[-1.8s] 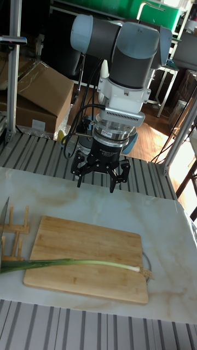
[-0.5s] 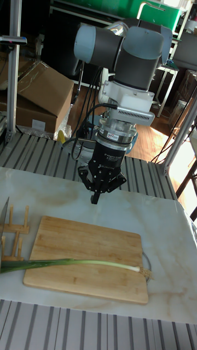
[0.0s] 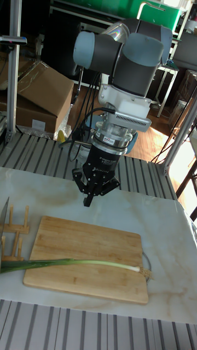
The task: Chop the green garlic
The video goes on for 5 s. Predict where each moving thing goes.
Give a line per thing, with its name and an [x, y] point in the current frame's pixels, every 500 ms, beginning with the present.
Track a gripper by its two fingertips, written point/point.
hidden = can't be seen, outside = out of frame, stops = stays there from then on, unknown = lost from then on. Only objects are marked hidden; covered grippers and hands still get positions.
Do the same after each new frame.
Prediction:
black two-finger gripper: [85, 206]/[88, 206] [75, 209]/[77, 209] [69, 204]/[72, 205] [67, 195]/[69, 196] [65, 193]/[67, 194] [63, 193]/[66, 194] [65, 194]/[68, 195] [58, 199]/[62, 200] [42, 204]/[49, 205] [29, 209]/[36, 210] [17, 214]/[24, 216]

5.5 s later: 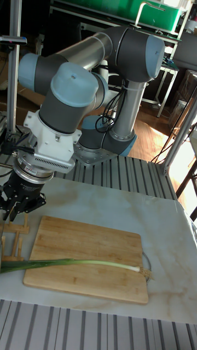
steel kitchen knife: [2, 231] [2, 231] [2, 231] [2, 231] [2, 231] [2, 231] [2, 232] [1, 233] [1, 234] [1, 237] [1, 239]
black two-finger gripper: [4, 220]/[11, 221] [3, 220]/[10, 222] [1, 221]/[8, 222] [0, 222]/[7, 223] [0, 223]/[7, 225] [0, 225]/[6, 226] [0, 227]/[5, 228] [0, 228]/[4, 229] [0, 229]/[3, 231] [0, 231]/[3, 232] [0, 232]/[2, 233]

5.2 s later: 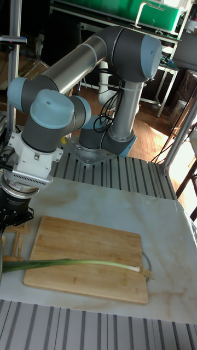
steel kitchen knife: [1, 241] [1, 241] [1, 242] [1, 243] hidden hidden [6, 232] [20, 225] [33, 222] [45, 225] [57, 227]
black two-finger gripper: [0, 233]/[2, 234] [0, 233]/[2, 234] [0, 234]/[1, 234] [0, 234]/[1, 235] [0, 230]/[0, 231] [0, 226]/[0, 227] [6, 219]/[7, 220] [20, 210]/[22, 211] [33, 206]/[36, 206] [43, 209]/[46, 209] [54, 211]/[57, 212]

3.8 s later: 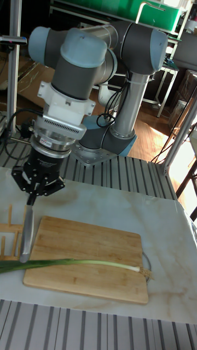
steel kitchen knife: [28, 221] [40, 224] [52, 226] [64, 229] [73, 234] [83, 238] [93, 243] [99, 244] [105, 245] [110, 246] [117, 251]
black two-finger gripper: [28, 205]/[31, 205] [39, 207]/[42, 208] [49, 210]/[53, 211] [60, 213]/[63, 213] [70, 217]/[73, 217] [80, 221]/[83, 222] [90, 225]/[93, 226] [95, 225]/[98, 226] [101, 226]/[104, 226] [105, 226]/[108, 226] [111, 230]/[114, 231]

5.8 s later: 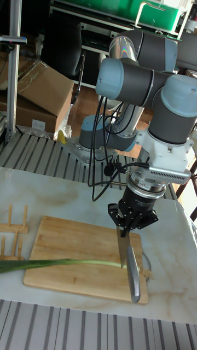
steel kitchen knife: [128, 258] [135, 264] [143, 270] [147, 274] [148, 278] [149, 282] [146, 283] [145, 284] [146, 284] stops
black two-finger gripper: [122, 237]/[125, 237] [130, 243]/[133, 243] [138, 248]/[142, 249] [144, 253]/[147, 253] [144, 257]/[147, 257] [144, 260]/[147, 261] [142, 261]/[145, 262] [141, 262]/[144, 263] [143, 262]/[146, 263] stops

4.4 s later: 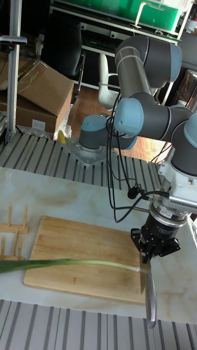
steel kitchen knife: [147, 284] [147, 284] [147, 284] [147, 284] [146, 284] [146, 284] [146, 284] [146, 285] [145, 285] [144, 286] [144, 287]
black two-finger gripper: [144, 263]/[147, 263] [144, 263]/[147, 264] [143, 263]/[147, 264] [143, 264]/[146, 264] [142, 264]/[145, 264] [142, 263]/[145, 264] [142, 263]/[145, 264] [141, 264]/[144, 264] [140, 264]/[144, 265] [140, 265]/[143, 266] [140, 266]/[143, 267]

